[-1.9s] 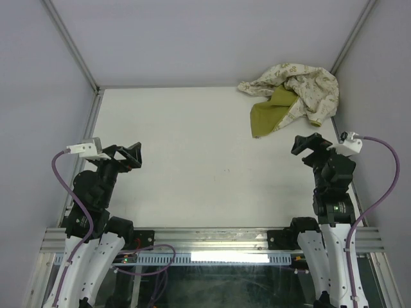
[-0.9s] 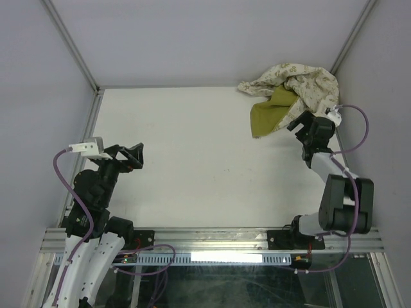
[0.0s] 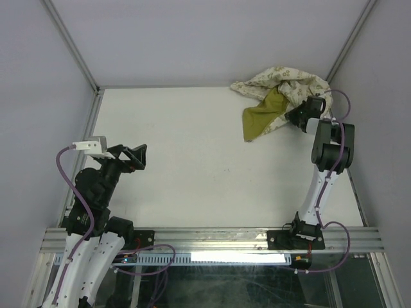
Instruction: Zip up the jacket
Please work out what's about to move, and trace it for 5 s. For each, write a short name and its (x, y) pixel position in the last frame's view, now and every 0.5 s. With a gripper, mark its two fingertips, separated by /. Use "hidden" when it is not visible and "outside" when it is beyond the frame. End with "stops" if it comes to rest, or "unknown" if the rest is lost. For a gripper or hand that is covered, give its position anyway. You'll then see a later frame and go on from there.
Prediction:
cream printed jacket with olive lining: (286, 99) (235, 126) (220, 136) (205, 147) (202, 149) (203, 146) (251, 132) (254, 156) (252, 154) stops
robot's left gripper: (122, 145)/(145, 144) (137, 145)/(157, 145) (164, 161)/(179, 158) (181, 165)/(200, 165) (200, 171)/(217, 174) (211, 171)/(212, 171) (222, 143)/(222, 143) (202, 153)/(202, 153) (192, 154)/(193, 154) (179, 141)/(193, 137) (212, 132)/(229, 134)
robot's right gripper: (286, 115)/(286, 115) (237, 139)/(237, 139) (214, 156)/(222, 157) (231, 154)/(250, 153) (239, 160)/(252, 161) (255, 138)/(255, 138) (292, 79)/(292, 79) (267, 110)/(282, 110) (251, 140)/(270, 140) (252, 158)/(270, 161) (253, 166)/(272, 172)

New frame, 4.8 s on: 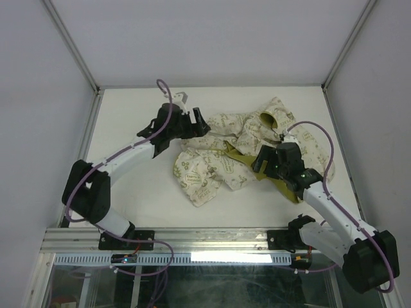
cream printed jacket with olive lining: (250, 153) (250, 153) (242, 150) (216, 148) (202, 149) (194, 149) (204, 145) (222, 141) (220, 142) stops
robot's left gripper: (194, 130)/(210, 128) (235, 133)/(251, 137) (239, 137)/(239, 137) (175, 125)/(175, 125) (157, 130)/(157, 130) (161, 135)/(161, 135) (161, 140)/(161, 140) (162, 143)/(162, 142) (159, 152)/(169, 149) (199, 158)/(214, 162) (209, 162)/(220, 169)
robot's right gripper: (253, 165)/(271, 170) (253, 164)/(270, 171) (255, 166)/(272, 174) (269, 146)/(285, 158) (251, 127)/(268, 133) (208, 164)/(223, 165) (238, 137)/(250, 142) (263, 129)/(275, 136) (249, 143)/(265, 147) (241, 162)/(258, 163) (248, 159)/(266, 161)

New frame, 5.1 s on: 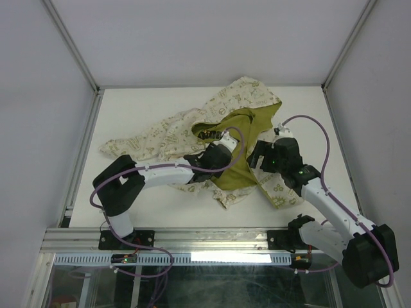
cream printed jacket with olive lining: (219, 142) (219, 144) (218, 145) (218, 147) (217, 147) (211, 145) stops
robot's left gripper: (210, 160)/(219, 166) (213, 165)/(213, 165) (222, 207)/(222, 208) (218, 187)/(227, 198) (201, 171)/(212, 176) (179, 170)/(191, 171) (200, 165)/(213, 167) (227, 171)/(239, 171) (245, 174)/(253, 173) (255, 175)/(261, 175) (247, 176)/(248, 176)
robot's right gripper: (248, 159)/(266, 162) (249, 158)/(267, 162) (248, 158)/(266, 161) (243, 155)/(258, 156) (245, 147)/(247, 148) (240, 111)/(241, 111) (245, 136)/(259, 138) (253, 152)/(271, 155) (254, 150)/(272, 154) (255, 149)/(273, 153) (251, 151)/(268, 154)

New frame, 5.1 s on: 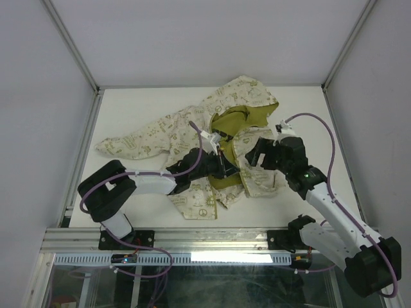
robot's left gripper: (239, 169)/(239, 169) (222, 168)/(222, 168) (225, 166)/(225, 166) (219, 164)/(224, 165) (220, 169)/(226, 173) (221, 170)/(226, 174) (224, 175)/(224, 175) (220, 166)/(220, 166) (220, 165)/(220, 165) (222, 170)/(222, 170) (223, 170)/(223, 170)
robot's right gripper: (246, 156)/(263, 157) (229, 177)/(245, 173) (229, 181)/(243, 176) (234, 174)/(234, 174) (229, 168)/(229, 168) (226, 173)/(226, 173) (225, 173)/(226, 172) (226, 173)/(233, 166) (219, 179)/(228, 171) (220, 177)/(227, 168) (219, 182)/(221, 173)

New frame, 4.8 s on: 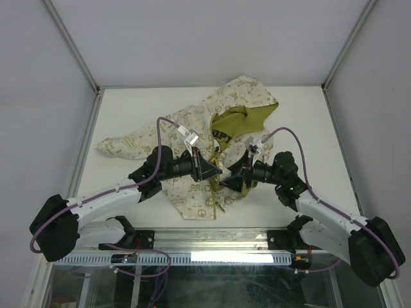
robot's left gripper: (222, 170)/(222, 170) (224, 171)/(224, 171) (220, 166)/(223, 168) (214, 172)/(219, 175) (221, 174)/(223, 176) (222, 175)/(222, 175) (212, 183)/(217, 184) (205, 200)/(216, 201) (198, 206)/(212, 209) (197, 209)/(212, 212) (202, 209)/(206, 210)
robot's right gripper: (219, 182)/(222, 172) (219, 181)/(220, 176) (220, 177)/(220, 177) (222, 173)/(222, 173) (222, 171)/(222, 171) (223, 169)/(223, 169) (226, 167)/(226, 167) (229, 168)/(229, 168) (231, 169)/(231, 169) stops

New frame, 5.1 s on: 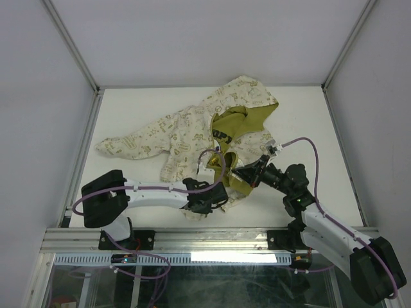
robot's left gripper: (202, 208)/(204, 208) (203, 185)/(203, 185) (209, 168)/(210, 168) (210, 166)/(211, 167) (210, 171)/(210, 171) (211, 172)/(211, 172) (210, 169)/(211, 170) (210, 169)/(211, 170) (210, 170)/(211, 170) (211, 171)/(211, 171) (213, 176)/(214, 176)
robot's right gripper: (233, 169)/(233, 169) (232, 167)/(232, 167) (231, 163)/(231, 163) (224, 176)/(224, 176) (222, 179)/(222, 179) (221, 178)/(221, 178) (220, 178)/(220, 178) (220, 178)/(220, 178) (221, 177)/(221, 177) stops

